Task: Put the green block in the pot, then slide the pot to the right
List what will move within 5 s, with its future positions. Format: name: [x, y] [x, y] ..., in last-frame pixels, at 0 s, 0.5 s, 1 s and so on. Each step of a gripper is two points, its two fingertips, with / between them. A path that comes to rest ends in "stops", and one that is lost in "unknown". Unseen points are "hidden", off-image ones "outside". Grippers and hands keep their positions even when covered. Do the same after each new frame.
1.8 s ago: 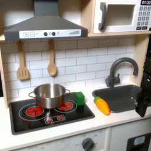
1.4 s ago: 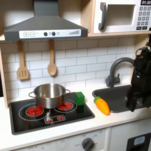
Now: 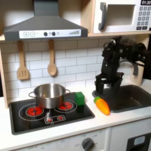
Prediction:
green block: [80, 99] [80, 99] [80, 99] [80, 99] [80, 99] [80, 99] [80, 99] [81, 99] [82, 99] [85, 97] [89, 95]
gripper: [99, 93]/[111, 91] [90, 89]/[102, 87] [82, 90]/[94, 88] [78, 90]/[89, 88] [76, 93]/[87, 91] [77, 95]/[87, 93] [75, 99]/[86, 96] [74, 101]/[84, 98] [76, 101]/[82, 100] [79, 103]/[85, 102] [83, 97]/[89, 96]

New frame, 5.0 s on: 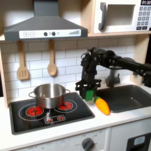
green block: [89, 95] [86, 89] [79, 85] [66, 82] [57, 82] [53, 86] [51, 98] [51, 99] [50, 99] [55, 99] [59, 99]
silver pot: [50, 96] [50, 96] [50, 96] [50, 96] [50, 96] [50, 96] [50, 96] [50, 96] [50, 96] [55, 97] [60, 98]
gripper: [83, 97]/[89, 96] [82, 92]/[87, 91] [73, 85]/[78, 84] [57, 82]/[63, 81] [48, 83]/[54, 82] [46, 84]/[52, 83] [42, 87]/[53, 85] [43, 94]/[55, 91] [44, 96]/[56, 94] [51, 98]/[62, 95] [57, 96]/[69, 94]

